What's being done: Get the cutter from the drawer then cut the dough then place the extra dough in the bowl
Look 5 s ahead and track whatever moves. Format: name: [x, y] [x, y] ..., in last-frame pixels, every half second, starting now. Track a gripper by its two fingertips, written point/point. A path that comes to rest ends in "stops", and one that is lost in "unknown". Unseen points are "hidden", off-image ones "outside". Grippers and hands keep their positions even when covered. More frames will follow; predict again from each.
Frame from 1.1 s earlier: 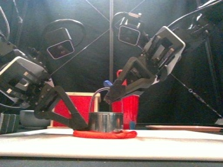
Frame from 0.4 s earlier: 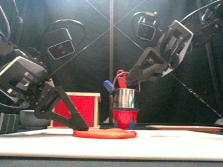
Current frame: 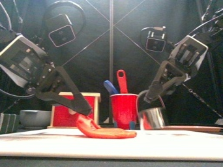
round metal cutter with handle: [152, 113] [155, 118] stops
robot's left gripper: [85, 101]/[82, 96] [76, 98]/[74, 92] [81, 111]/[87, 97] [80, 119]/[88, 106] [81, 124]/[91, 110] [77, 129]/[87, 117] [80, 112]/[80, 101] [82, 115]/[84, 101] [83, 122]/[87, 109] [84, 122]/[86, 112] [96, 111]/[90, 108]
robot's right gripper: [153, 85]/[147, 93] [157, 89]/[150, 97] [157, 93]/[151, 100] [158, 94]/[151, 101] [159, 94]/[152, 101] [159, 96]/[152, 103] [159, 97]/[152, 103] [159, 98]/[152, 104] [159, 98]/[152, 105] [158, 100]/[151, 106] [158, 100]/[151, 106]

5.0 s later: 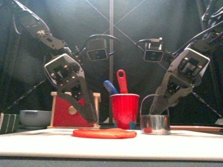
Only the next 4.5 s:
red dough ring: [105, 134] [105, 134] [105, 134] [105, 134] [100, 120] [94, 103] [88, 86] [71, 88] [52, 95] [34, 102]
robot's left gripper: [96, 111]/[90, 108] [101, 116]/[95, 114] [101, 122]/[96, 120] [99, 123]/[95, 123] [98, 114]/[95, 112] [97, 82]/[93, 77] [90, 58]/[86, 51] [62, 46]/[58, 40] [49, 61]/[48, 59] [35, 82]/[36, 78]

